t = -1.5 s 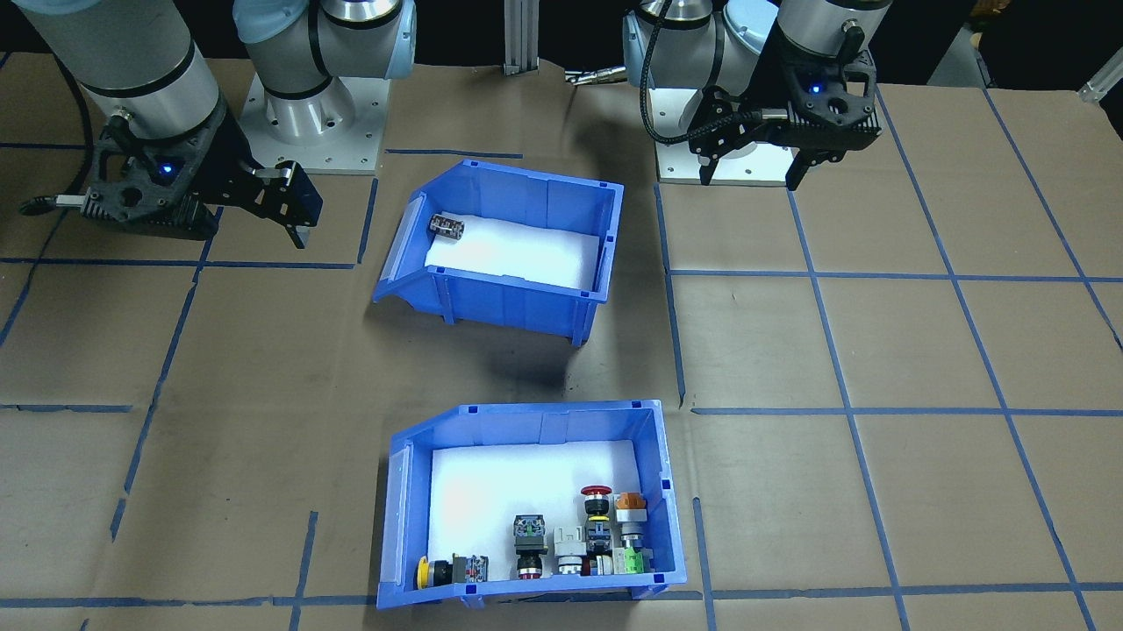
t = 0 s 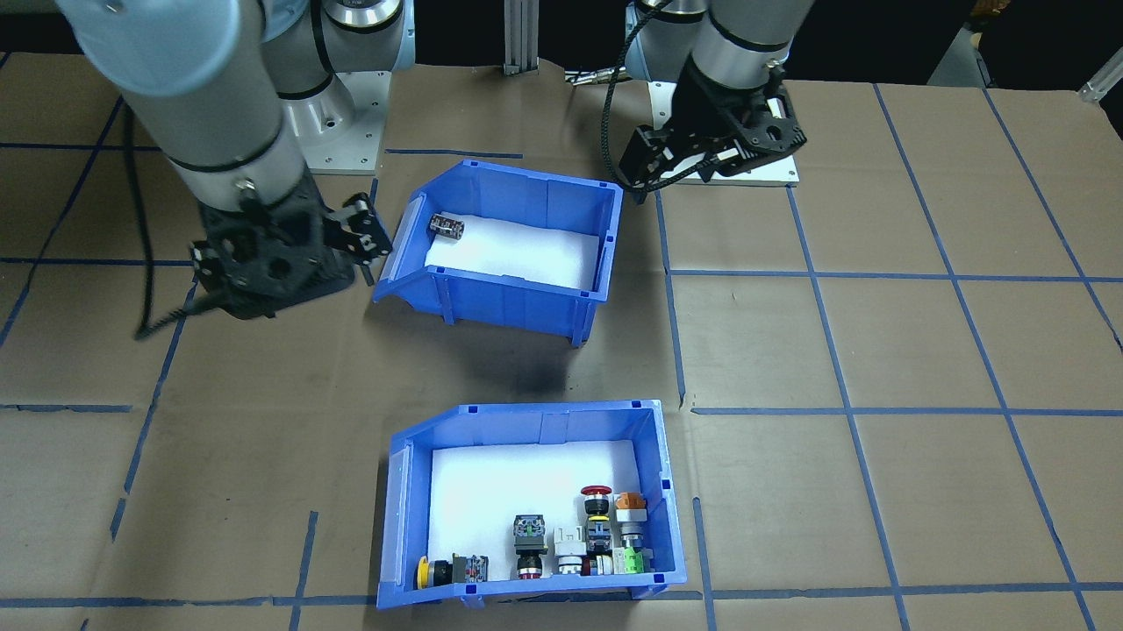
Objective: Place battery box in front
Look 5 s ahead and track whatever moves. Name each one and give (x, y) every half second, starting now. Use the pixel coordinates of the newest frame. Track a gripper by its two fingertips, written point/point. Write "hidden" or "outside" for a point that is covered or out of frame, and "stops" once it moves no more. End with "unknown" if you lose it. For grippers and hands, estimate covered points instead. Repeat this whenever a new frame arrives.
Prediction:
blue bin with batteries: (502, 251) (502, 251) (502, 251) (502, 251) (502, 251) (502, 251) (502, 251) (501, 247) (500, 242) (557, 286) (615, 331)
blue bin with push buttons: (530, 503) (530, 503) (530, 503) (530, 503) (518, 510) (501, 521) (483, 531) (388, 533) (251, 531) (224, 487) (197, 444)
left gripper: (263, 312)/(372, 284) (389, 388)/(421, 386) (497, 450)/(511, 439) (546, 479)/(553, 463) (542, 484)/(547, 468) (521, 483)/(526, 467) (500, 481)/(505, 466) (399, 480)/(405, 467) (256, 480)/(263, 468) (223, 430)/(230, 418) (189, 380)/(196, 368)
right gripper: (633, 198)/(700, 184) (587, 198)/(603, 189) (568, 184)/(576, 174) (565, 187)/(571, 176) (563, 193)/(568, 182) (560, 198)/(565, 188) (557, 203)/(562, 193) (550, 202)/(555, 191) (540, 196)/(546, 186) (581, 230)/(587, 218) (622, 263)/(628, 251)

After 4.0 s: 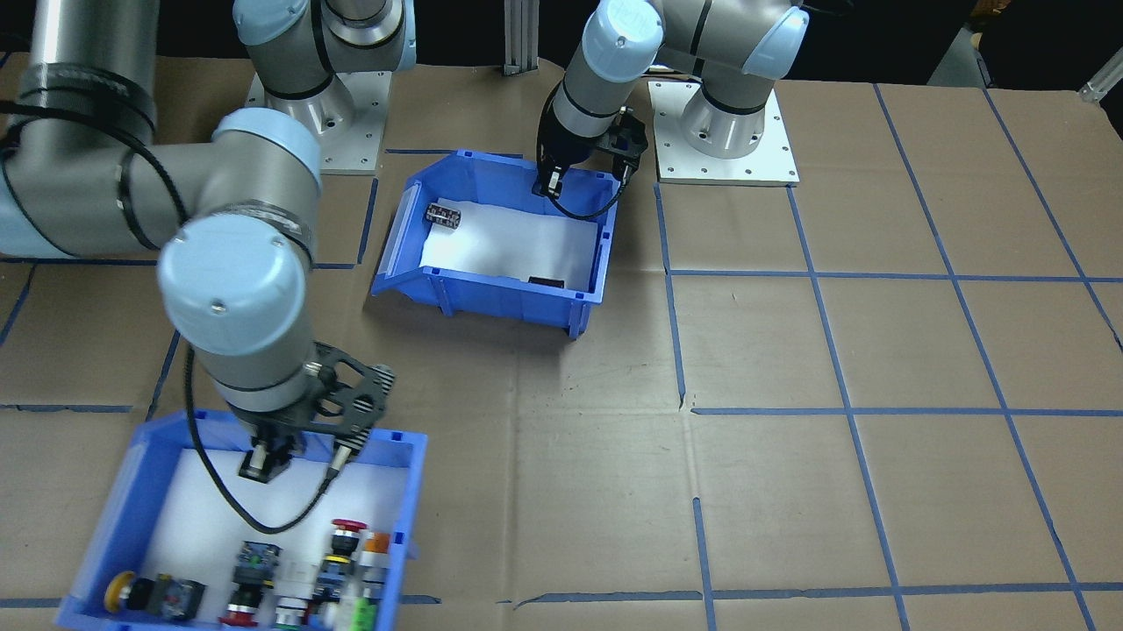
blue bin with batteries: (500, 242) (557, 286) (615, 331) (591, 375) (545, 420) (507, 454) (484, 467) (488, 471) (494, 474) stops
blue bin with push buttons: (251, 531) (224, 487) (197, 444) (202, 403) (217, 364) (217, 336) (185, 333) (217, 315) (254, 296) (291, 280) (330, 275)
left gripper: (256, 480)/(263, 468) (223, 430)/(230, 418) (189, 380)/(196, 368) (197, 336)/(204, 325) (215, 294)/(221, 283) (217, 265)/(223, 255) (183, 266)/(188, 256) (219, 252)/(223, 241) (261, 236)/(263, 225) (302, 222)/(304, 211) (343, 218)/(345, 208)
right gripper: (540, 196)/(546, 186) (581, 230)/(587, 218) (622, 263)/(628, 251) (600, 301)/(610, 288) (563, 340)/(576, 326) (532, 371)/(548, 357) (515, 386)/(533, 374) (563, 362)/(578, 351) (615, 335)/(627, 325) (666, 301)/(684, 293) (710, 241)/(771, 235)

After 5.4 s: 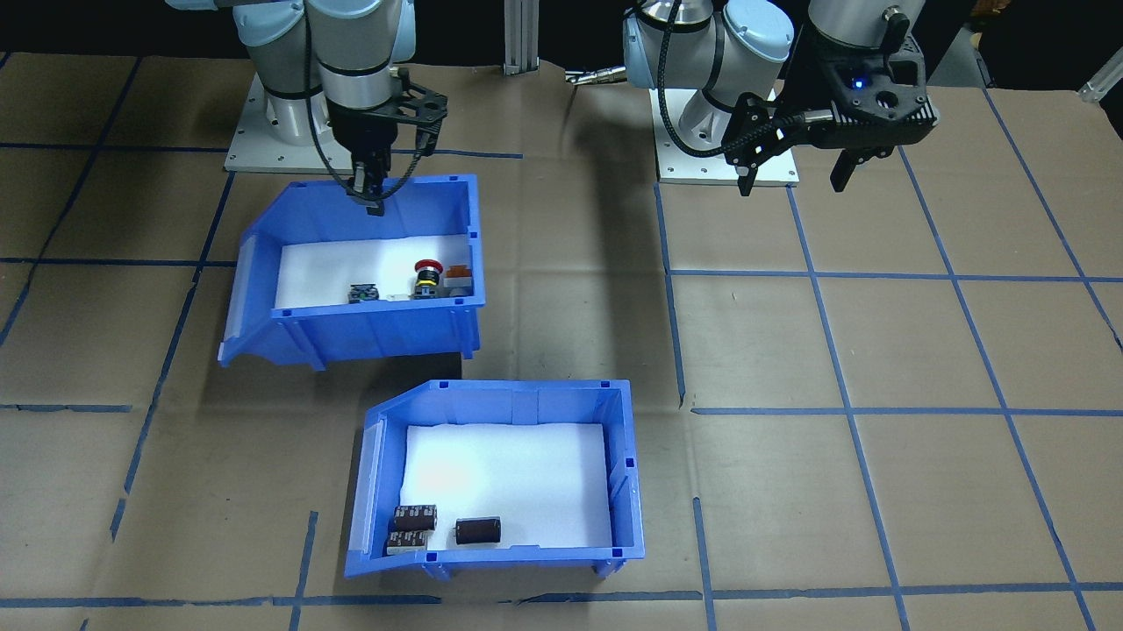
blue bin with push buttons: (360, 272) (412, 274) (450, 274) (461, 271) stops
left gripper: (374, 216)/(376, 205) (424, 218)/(425, 207) (461, 219)/(463, 208) (476, 218)/(478, 207) (468, 212)/(472, 202) (451, 203)/(458, 195) (433, 195)/(443, 188) (351, 211)/(394, 203) (265, 229)/(343, 220) (215, 240)/(312, 234) (208, 244)/(306, 243)
right gripper: (744, 195)/(837, 191) (741, 178)/(835, 175) (738, 167)/(832, 165) (736, 168)/(829, 166) (737, 167)/(830, 165) (739, 164)/(834, 162) (742, 161)/(837, 160) (745, 168)/(839, 166) (748, 176)/(841, 173) (743, 181)/(836, 180) (730, 183)/(823, 186)

